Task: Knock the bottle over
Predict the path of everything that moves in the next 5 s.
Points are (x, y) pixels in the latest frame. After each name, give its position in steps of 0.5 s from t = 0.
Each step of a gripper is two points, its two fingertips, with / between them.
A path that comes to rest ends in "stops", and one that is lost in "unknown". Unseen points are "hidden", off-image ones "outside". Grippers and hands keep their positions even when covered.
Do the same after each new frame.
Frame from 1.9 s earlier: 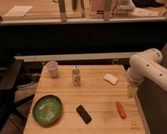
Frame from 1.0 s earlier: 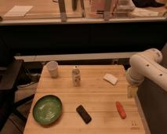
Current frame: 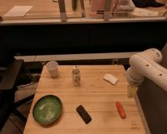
robot's right gripper: (128, 97)/(123, 78) (120, 91)/(114, 73) (113, 88)/(107, 71) (110, 86)/(102, 70) (106, 85)/(98, 69) (103, 84)/(95, 69) (102, 83)/(93, 68) (101, 82)/(91, 68) (100, 82)/(90, 68) (100, 81)/(89, 68) (99, 81)/(89, 69)

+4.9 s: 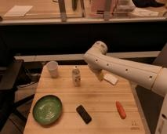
robot's right gripper: (99, 81)/(88, 68) (98, 79)/(89, 70) (95, 76)/(92, 73) (93, 74)/(92, 73) (92, 74)/(92, 73) (92, 73)/(91, 73) (90, 73)/(89, 73) (88, 73)/(88, 72) (86, 73)/(86, 72) (85, 73)/(84, 72) (83, 73)/(82, 72)

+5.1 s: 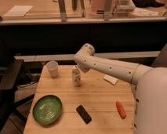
robot's right gripper: (83, 73)/(82, 73) (82, 73)/(81, 73) (82, 74)/(81, 73) (81, 74)/(80, 73) (81, 74)/(80, 73) (81, 74)/(80, 73) (81, 74)/(80, 73) stops

